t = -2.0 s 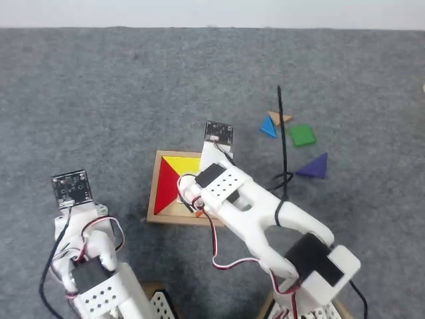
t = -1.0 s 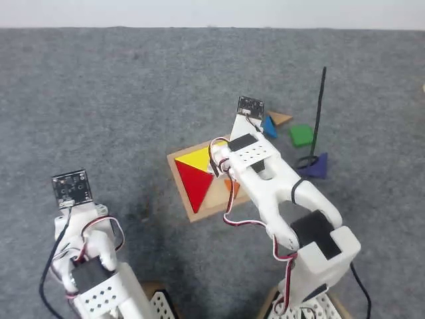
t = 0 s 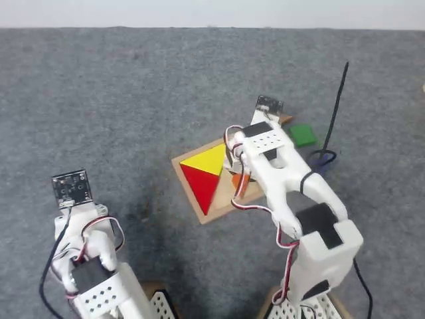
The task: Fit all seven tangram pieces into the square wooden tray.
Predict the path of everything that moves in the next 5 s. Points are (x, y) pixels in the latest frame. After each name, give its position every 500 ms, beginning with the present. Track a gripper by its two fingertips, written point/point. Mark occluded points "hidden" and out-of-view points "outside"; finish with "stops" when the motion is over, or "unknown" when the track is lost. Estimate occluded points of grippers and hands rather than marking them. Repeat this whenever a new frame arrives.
orange parallelogram: (241, 181) (317, 181) (357, 188) (369, 190) hidden hidden hidden hidden hidden hidden hidden
right gripper: (234, 175)/(250, 179) (309, 176)/(325, 178) (349, 187)/(365, 186) (361, 189)/(377, 188) (363, 191)/(380, 188) (363, 194)/(380, 191) (359, 196)/(376, 192) (354, 192)/(371, 187) (356, 190)/(374, 185) (357, 189)/(376, 185) (363, 188)/(381, 184)

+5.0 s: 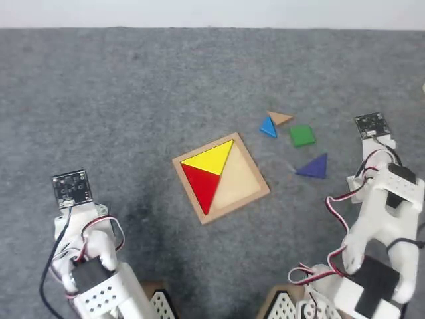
right gripper: (363, 188)/(381, 184) (363, 186)/(380, 182) (362, 194)/(379, 187) (363, 206)/(379, 198) (366, 195)/(382, 187) (367, 188)/(383, 179) (361, 202)/(377, 191) (363, 203)/(378, 190) (371, 188)/(386, 175) (372, 187)/(384, 177) (376, 181)/(388, 171)

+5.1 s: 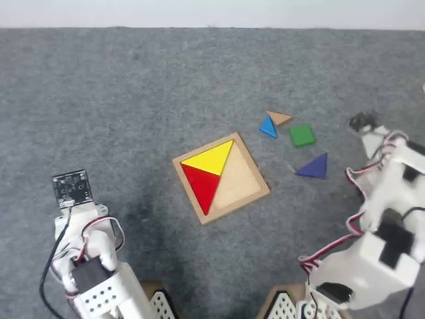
orange parallelogram: hidden (270, 174) (240, 167) (232, 167) (234, 166) (236, 165) (241, 158) stops
right gripper: (377, 179)/(390, 169) (262, 173)/(278, 168) (232, 166)/(248, 163) (224, 166)/(240, 163) (225, 157)/(242, 153) (229, 165)/(245, 161) (238, 156)/(254, 152) (263, 146)/(279, 143) (316, 148)/(333, 146) (308, 141)/(325, 139) (299, 135)/(317, 131)

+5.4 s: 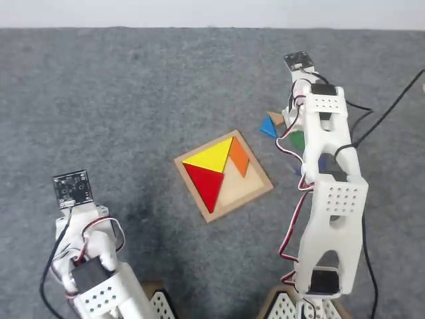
small blue triangle: (268, 128) (268, 128) (268, 128) (268, 130) (266, 141) (265, 148) stops
green square: (301, 138) (303, 141) (304, 143) (305, 145) (309, 147) stops
right gripper: (292, 130)/(310, 125) (284, 127)/(302, 122) (276, 123)/(295, 118) (272, 125)/(292, 119) (275, 138)/(294, 132) (281, 139)/(299, 133) (279, 136)/(297, 128) (273, 132)/(291, 125) (272, 130)/(289, 123) (274, 131)/(289, 124) (277, 134)/(290, 128)

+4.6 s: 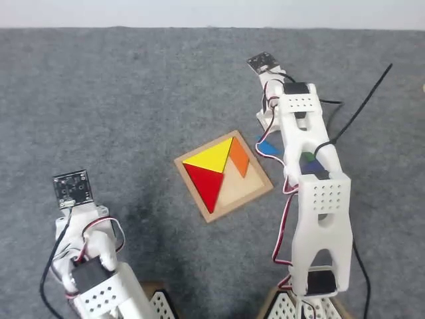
small tan triangle: hidden hidden (284, 142) hidden hidden hidden hidden hidden (232, 168) stops
right gripper: (274, 131)/(289, 124) (278, 135)/(291, 129) (277, 143)/(290, 138) (238, 176)/(250, 170) (227, 178)/(239, 172) (226, 176)/(238, 170) (229, 178)/(243, 172) (231, 173)/(246, 167) (274, 162)/(290, 158) (306, 158)/(324, 149) (304, 155)/(324, 144)

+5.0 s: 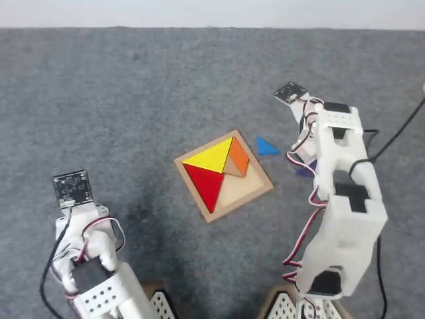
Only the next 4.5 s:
green square: hidden hidden (232, 171) hidden hidden (232, 184) stops
right gripper: (304, 155)/(324, 144) (309, 149)/(327, 138) (243, 177)/(251, 157) (228, 191)/(232, 170) (229, 195)/(232, 174) (231, 193)/(235, 171) (230, 187)/(236, 167) (229, 186)/(235, 169) (237, 187)/(244, 170) (235, 188)/(243, 172)

